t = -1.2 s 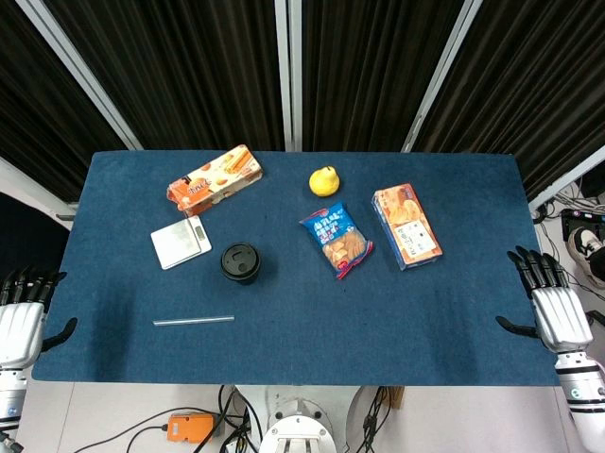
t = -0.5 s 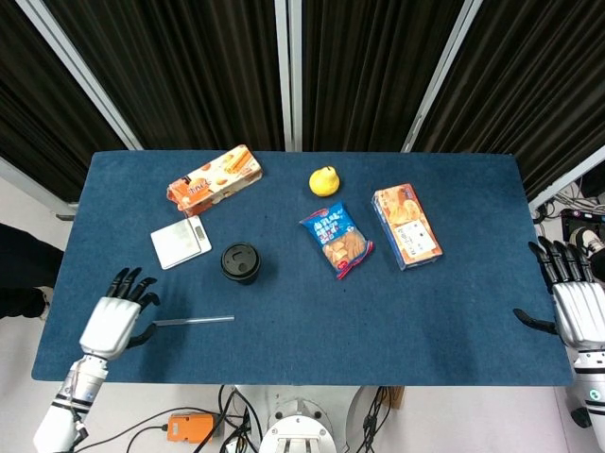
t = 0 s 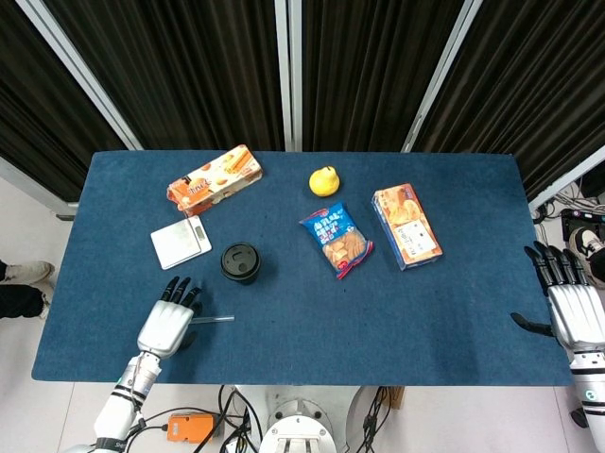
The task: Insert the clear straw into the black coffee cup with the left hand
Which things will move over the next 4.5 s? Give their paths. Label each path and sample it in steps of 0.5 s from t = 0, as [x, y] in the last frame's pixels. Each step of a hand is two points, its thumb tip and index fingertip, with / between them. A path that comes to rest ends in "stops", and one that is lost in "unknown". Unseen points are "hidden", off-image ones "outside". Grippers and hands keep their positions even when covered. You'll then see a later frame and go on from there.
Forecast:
clear straw: [194, 321] [194, 321] [188, 317] [185, 287] [210, 250] [232, 242] [237, 245] [238, 248] [243, 262] [244, 265]
left hand: [194, 333]/[199, 309] [199, 327]/[203, 305] [192, 322]/[196, 302] [188, 290]/[187, 278] [211, 253]/[204, 237] [233, 246]/[226, 230] [237, 248]/[231, 233] [238, 250]/[233, 235] [233, 256]/[232, 226] [161, 272]/[158, 237]
right hand: [511, 314]/[526, 247] [511, 314]/[524, 248] [509, 317]/[521, 251] [495, 327]/[500, 263] [495, 330]/[498, 265] [496, 330]/[501, 265] [498, 329]/[503, 265] [500, 330]/[506, 265] [502, 329]/[510, 264] [507, 325]/[517, 259]

